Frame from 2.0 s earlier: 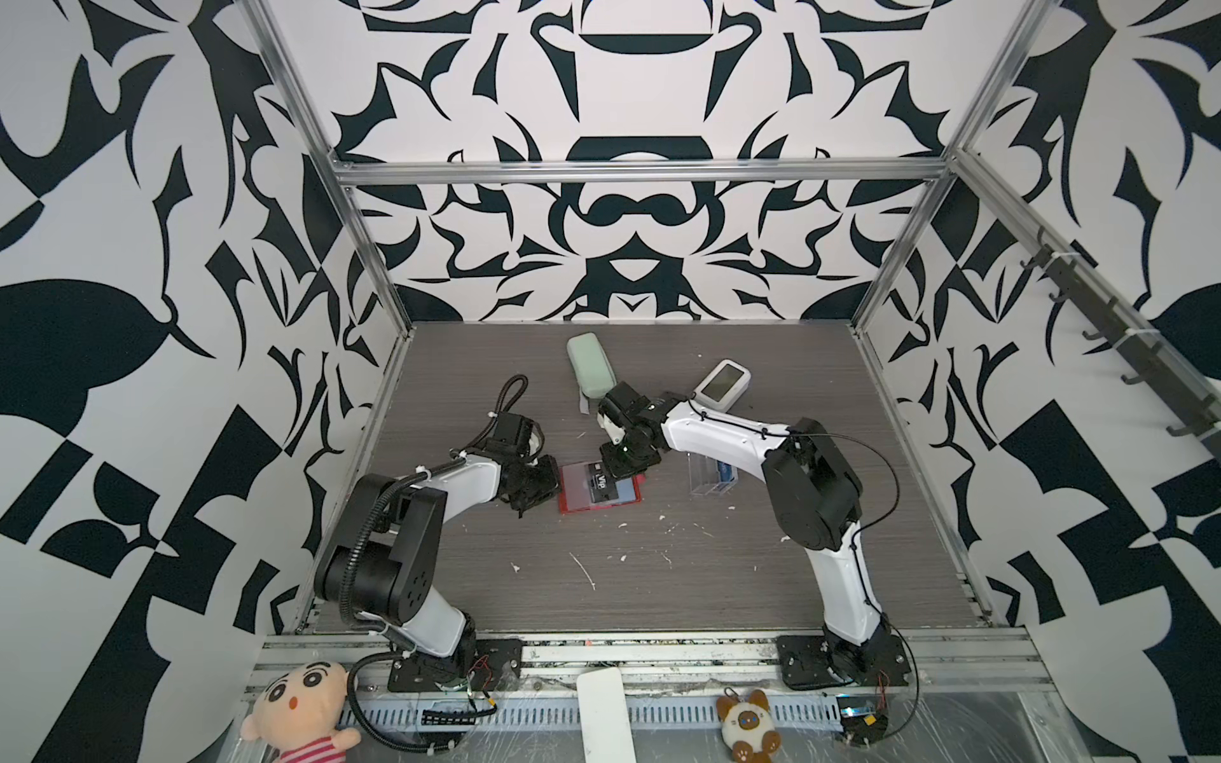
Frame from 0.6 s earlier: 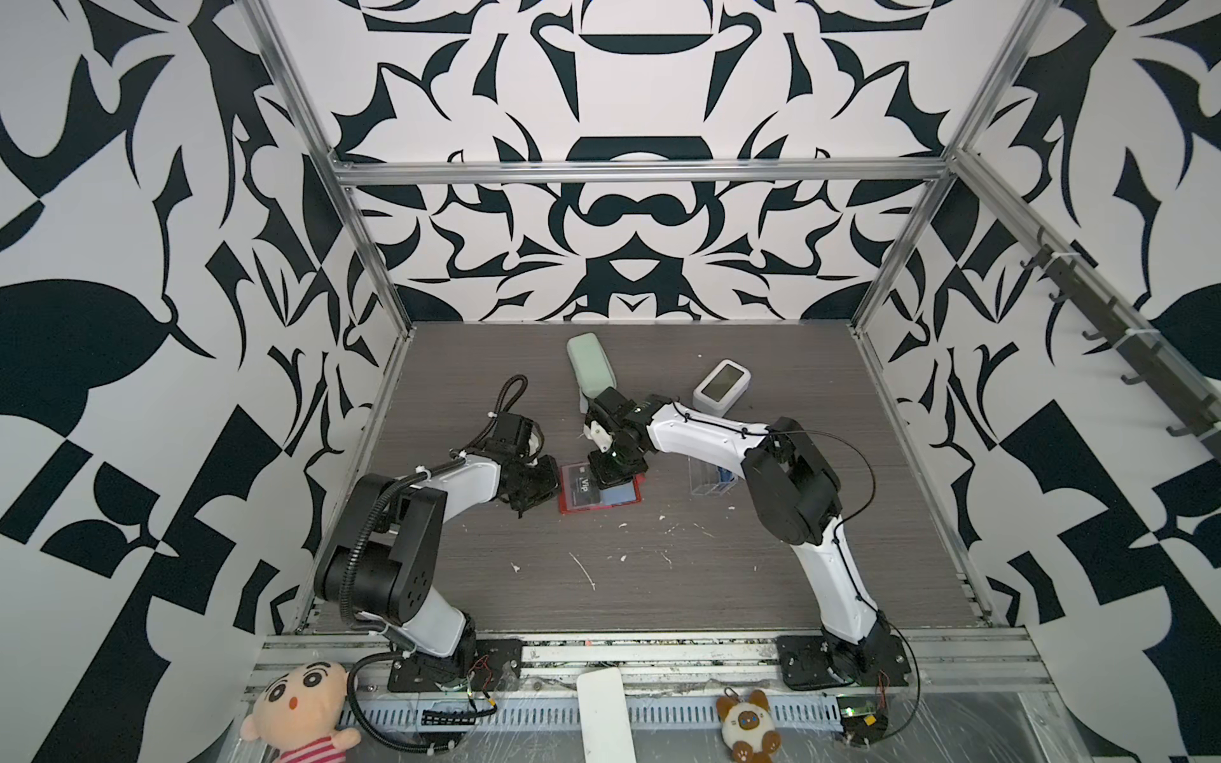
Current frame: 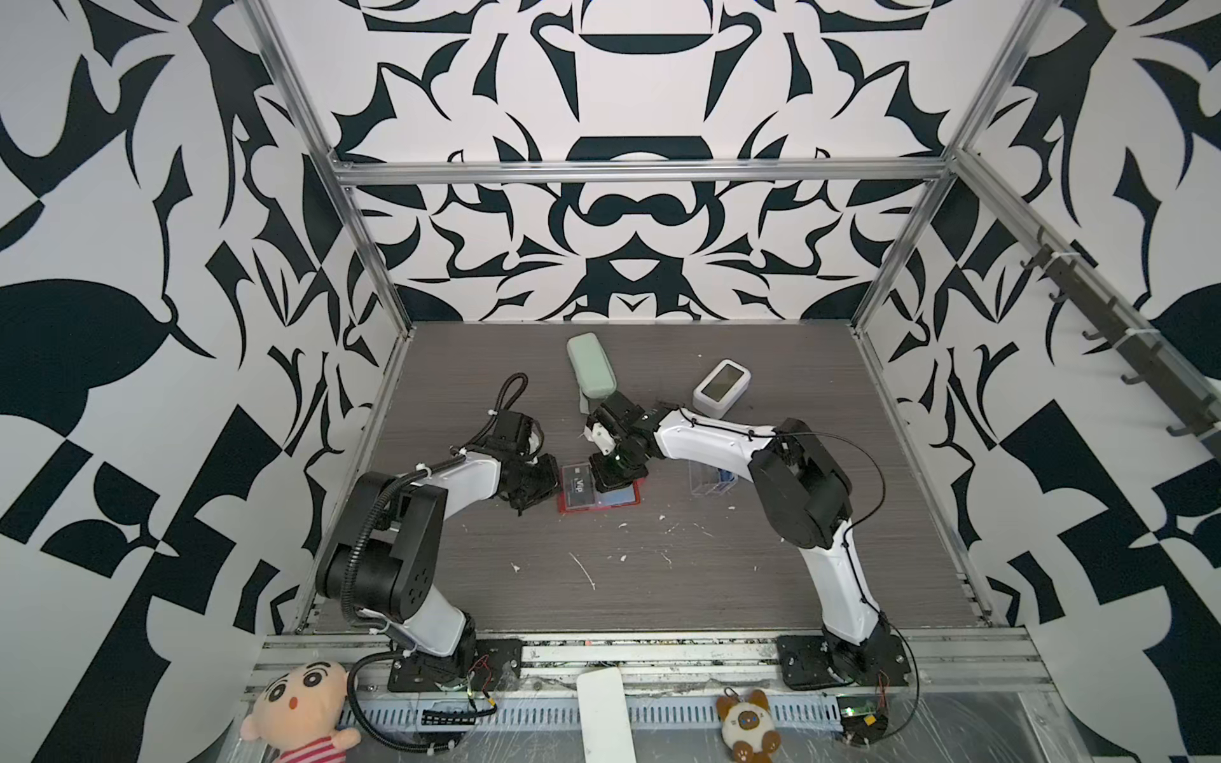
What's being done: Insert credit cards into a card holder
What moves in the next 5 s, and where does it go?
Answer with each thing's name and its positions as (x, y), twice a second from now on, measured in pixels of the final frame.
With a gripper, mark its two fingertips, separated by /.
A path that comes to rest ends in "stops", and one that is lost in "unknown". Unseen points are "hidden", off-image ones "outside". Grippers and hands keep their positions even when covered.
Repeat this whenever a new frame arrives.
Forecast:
robot's left gripper: (559, 490)/(560, 489) (554, 485)/(564, 480) (572, 463)/(589, 457) (593, 473)/(606, 469) (601, 476)/(610, 472) (608, 474)/(609, 474) (605, 475)/(606, 475) (604, 475)/(604, 474) (604, 475)/(604, 474) (596, 474)/(606, 470) (571, 460)/(585, 456)
robot's right gripper: (597, 488)/(598, 488) (624, 482)/(624, 482) (625, 483)/(625, 482) (624, 483)/(625, 483) (624, 483)/(624, 483) (623, 483)/(623, 482) (633, 479)/(633, 479) (631, 479)/(631, 479) (625, 481)/(625, 480) (612, 484)/(619, 483) (591, 485)/(602, 483)

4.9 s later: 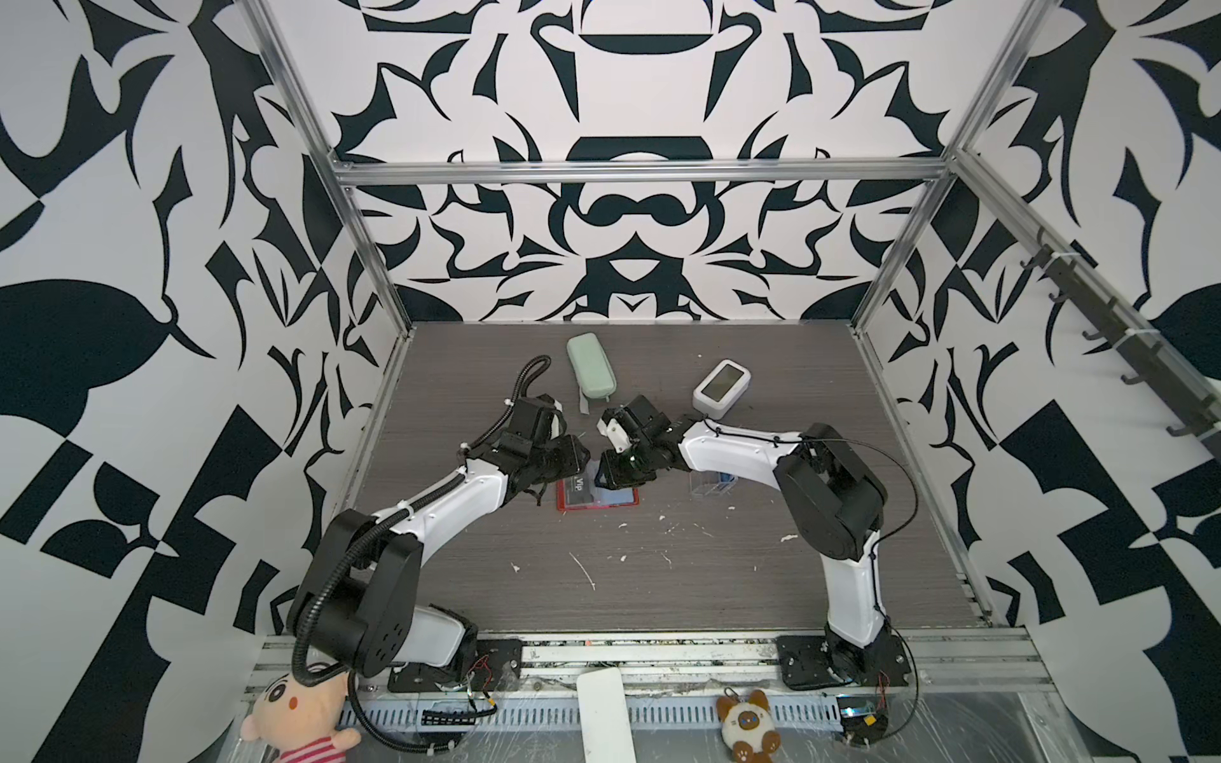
robot's left gripper: (574, 460)/(589, 455) (569, 476)/(578, 473) (569, 485)/(578, 482) (578, 453)/(590, 450) (647, 443)/(663, 441) (683, 457)/(701, 456) stops
robot's right gripper: (595, 484)/(606, 482) (586, 487)/(597, 486) (594, 474)/(605, 472) (647, 445)/(659, 443) (723, 440)/(738, 441) (725, 456)/(744, 456) (723, 461)/(742, 462) (719, 461)/(737, 463) (723, 463)/(740, 464) (726, 460)/(741, 461) (731, 456)/(744, 457)

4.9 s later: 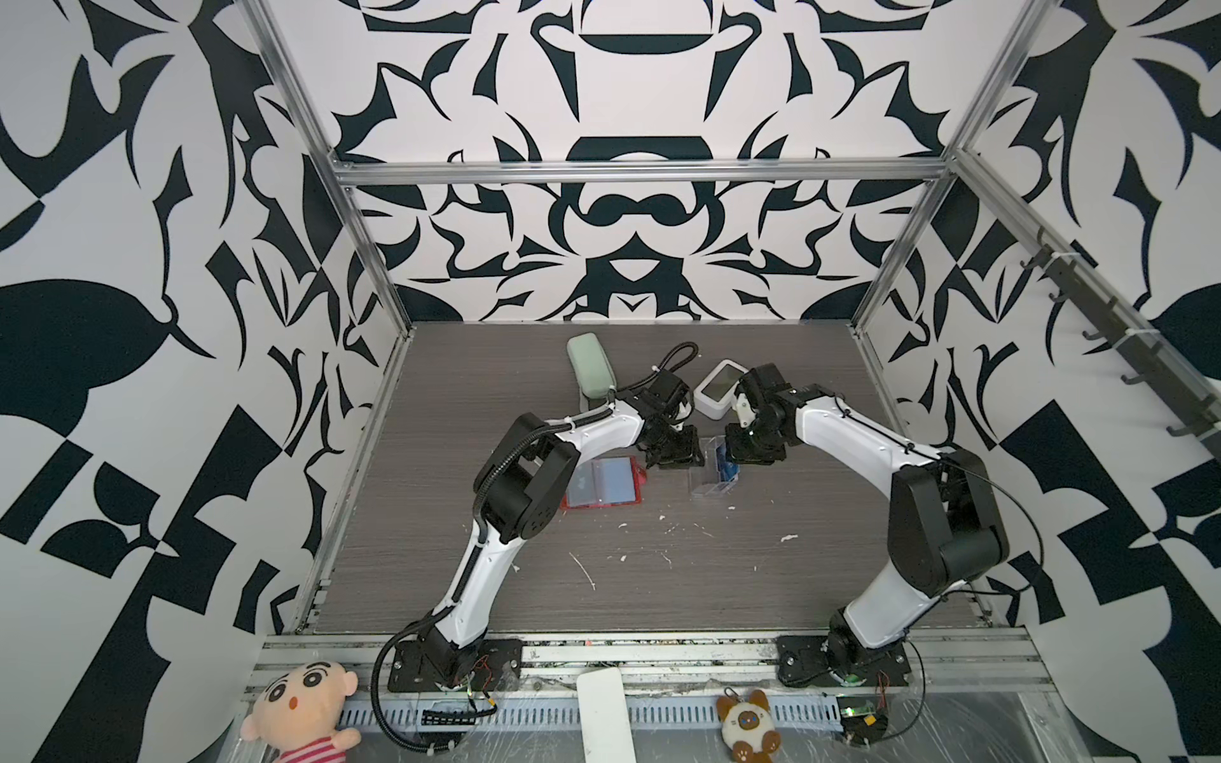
blue credit card: (727, 462) (729, 460) (730, 448) (722, 440) (678, 447) (633, 463) (616, 477) (616, 479) (613, 477) stops
robot's left gripper: (687, 465)/(701, 463) (687, 465)/(701, 463) (687, 465)/(702, 463) (677, 457)/(699, 456) (607, 458)/(631, 456) (544, 481)/(567, 473) (549, 490)/(567, 481) (560, 485)/(568, 480) stops
robot's right gripper: (729, 458)/(743, 458) (734, 454)/(736, 454) (737, 447)/(737, 447) (727, 437)/(728, 437) (677, 448)/(678, 448) (630, 462)/(631, 462) (616, 476)/(616, 476) (615, 480)/(616, 480) (613, 478)/(614, 478) stops

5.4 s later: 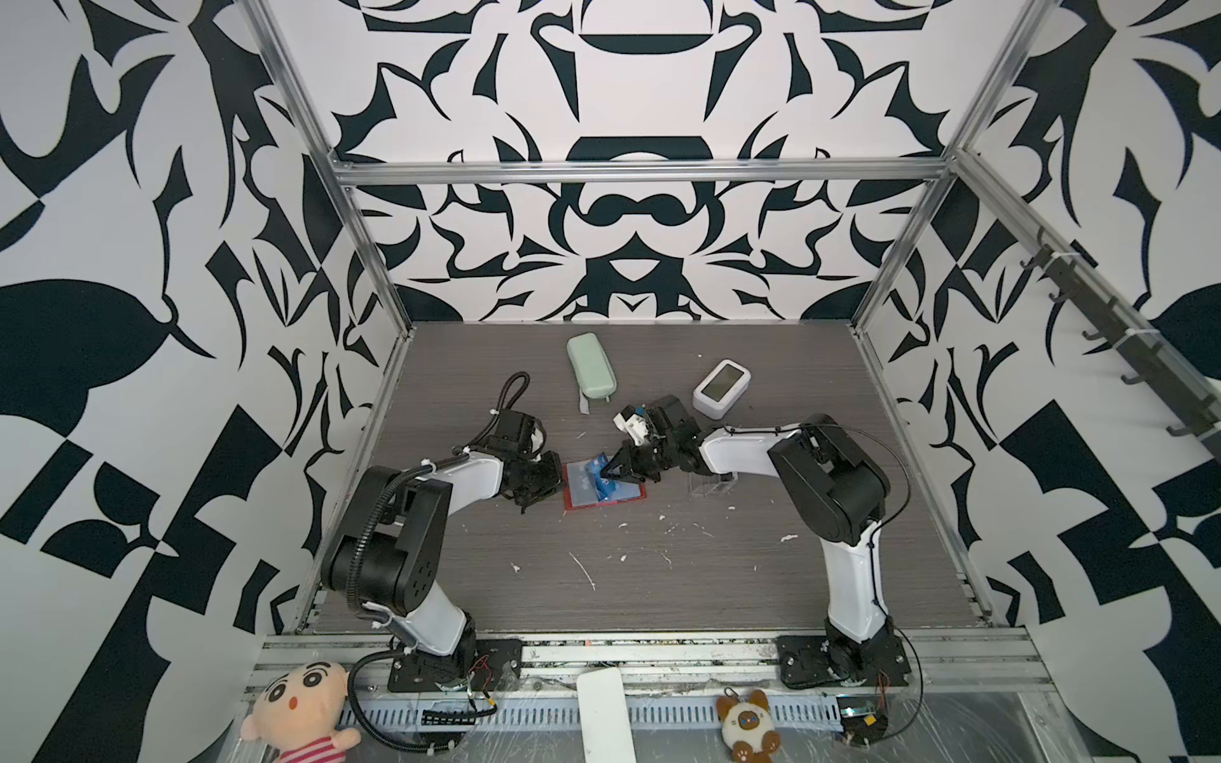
robot's right gripper: (601, 476)/(602, 476) (602, 476)/(602, 476) (600, 476)/(600, 476) (593, 477)/(606, 478) (593, 483)/(615, 478) (607, 477)/(627, 471) (618, 472)/(619, 472) (616, 479)/(617, 479) (603, 487)/(603, 487) (597, 491)/(597, 491) (611, 478)/(612, 478)

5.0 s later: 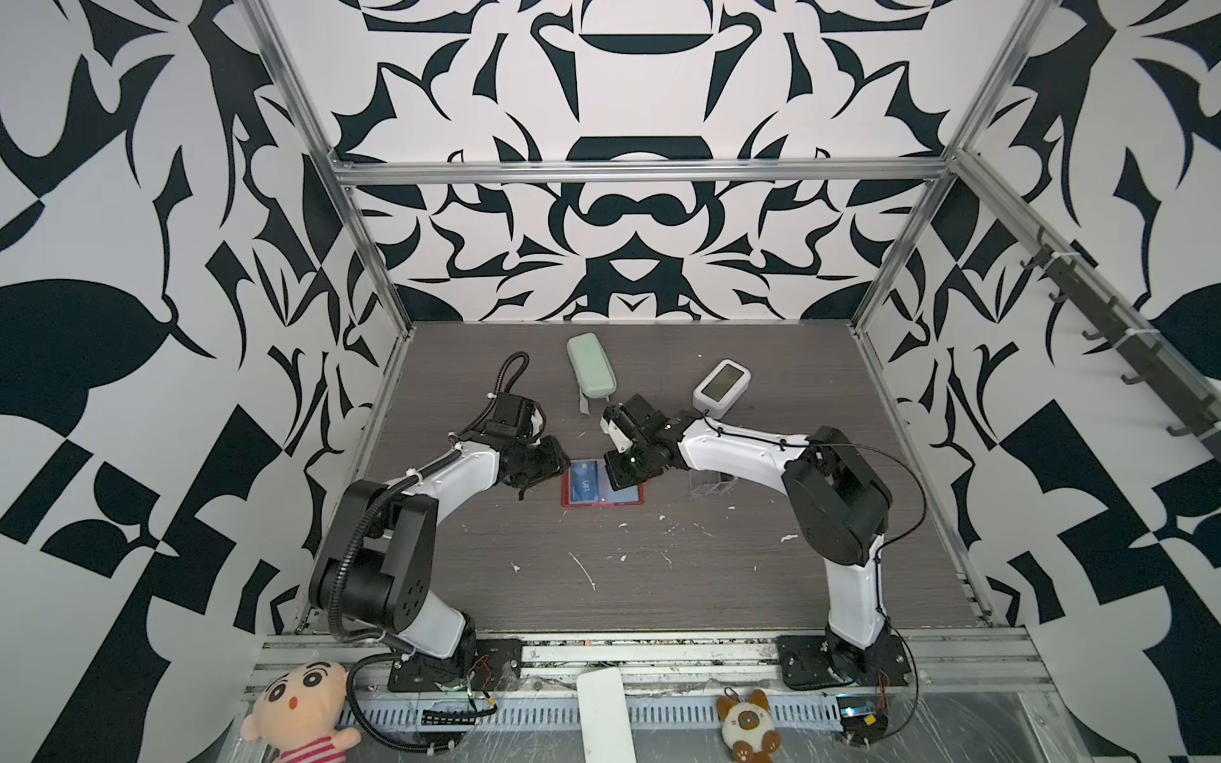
robot's left gripper: (552, 471)/(570, 464) (588, 468)/(601, 463) (603, 475)/(614, 470) (606, 478)/(615, 473) (614, 475)/(614, 475) (610, 470)/(610, 470) (608, 472)/(609, 472) (608, 471)/(609, 471) (602, 473)/(612, 469) (579, 458)/(595, 452) (575, 467)/(584, 464)
robot's right gripper: (611, 478)/(612, 478) (630, 480)/(631, 479) (630, 481)/(631, 481) (630, 481)/(631, 481) (629, 481)/(630, 481) (638, 477)/(639, 477) (635, 480)/(636, 479) (631, 479)/(633, 479) (621, 476)/(630, 475) (600, 483)/(612, 481) (593, 484)/(603, 483)

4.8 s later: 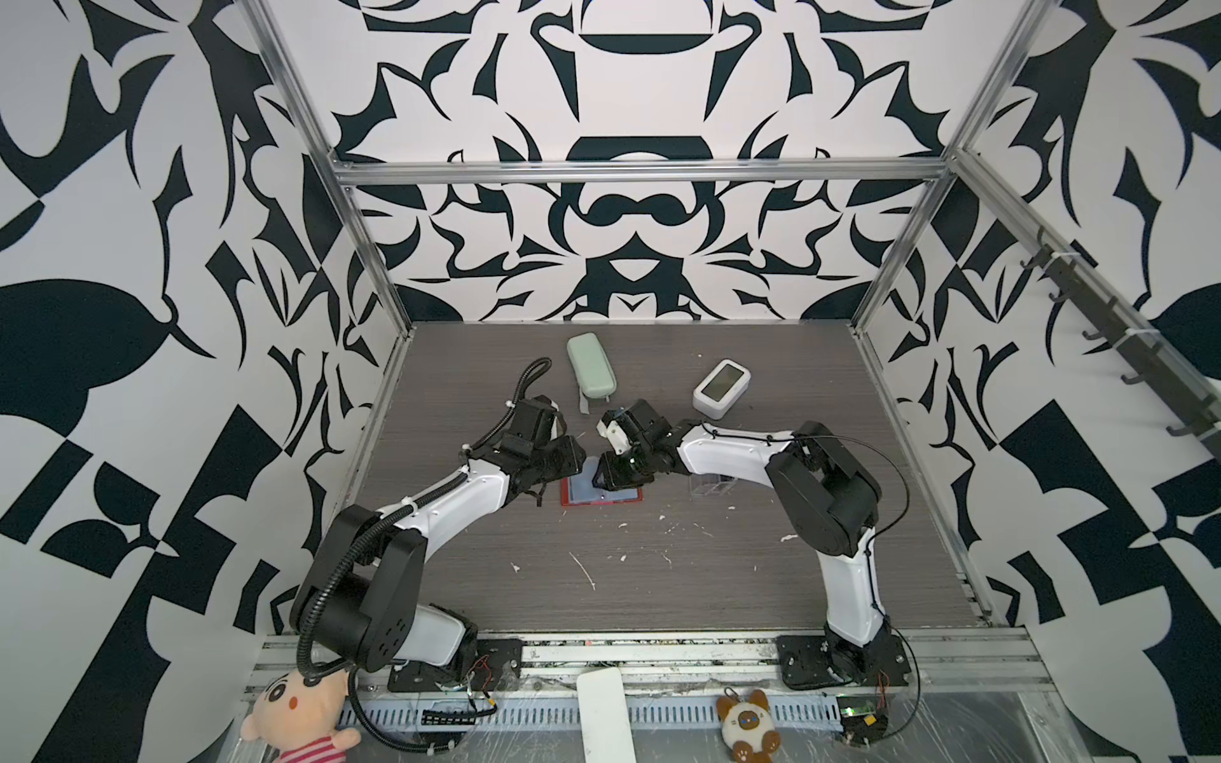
robot's left gripper: (570, 460)/(585, 455) (578, 480)/(584, 477) (575, 474)/(586, 471) (631, 441)/(648, 439) (680, 452)/(698, 452) (688, 461)/(705, 459) stops
robot's right gripper: (593, 484)/(604, 483) (595, 485)/(605, 483) (612, 461)/(625, 459) (693, 441)/(708, 440) (730, 446)/(748, 446) (725, 456)/(743, 456) stops

